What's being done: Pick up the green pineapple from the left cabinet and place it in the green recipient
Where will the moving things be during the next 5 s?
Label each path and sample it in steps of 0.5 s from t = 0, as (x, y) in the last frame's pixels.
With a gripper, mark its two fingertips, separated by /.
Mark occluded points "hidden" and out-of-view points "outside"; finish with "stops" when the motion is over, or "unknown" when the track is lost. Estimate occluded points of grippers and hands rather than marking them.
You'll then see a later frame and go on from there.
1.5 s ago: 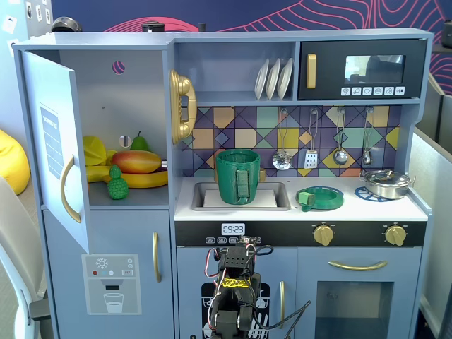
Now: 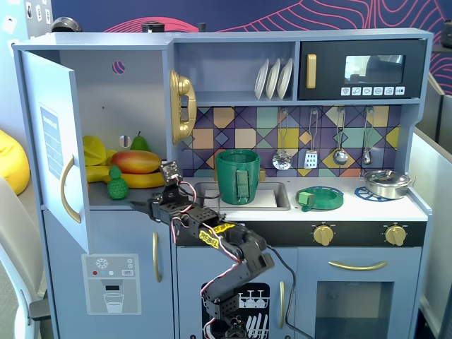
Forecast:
green toy pineapple: (117, 184) (117, 184) (117, 184) (117, 184) (117, 183) (126, 183) (149, 176) (192, 164) hidden hidden hidden
gripper: (146, 185)/(149, 199) (143, 179)/(144, 203) (136, 176)/(138, 202) (129, 175)/(131, 199) (123, 173)/(125, 195) (125, 173)/(128, 179) (144, 166)/(147, 172) (194, 155)/(197, 161) (227, 130)/(228, 137) (243, 127)/(243, 133) (246, 127)/(246, 142)

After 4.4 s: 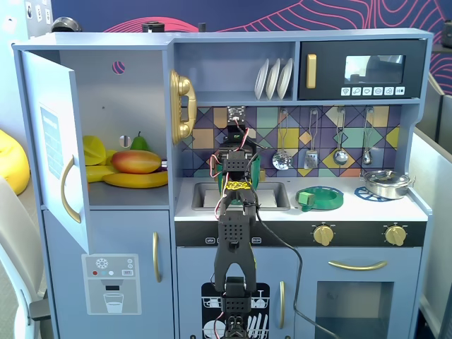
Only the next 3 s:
gripper: (242, 127)/(242, 134) (246, 127)/(246, 138) (244, 132)/(244, 152) (241, 177)/(241, 198) (240, 257)/(237, 276) (239, 301)/(238, 303) (239, 304)/(239, 306)

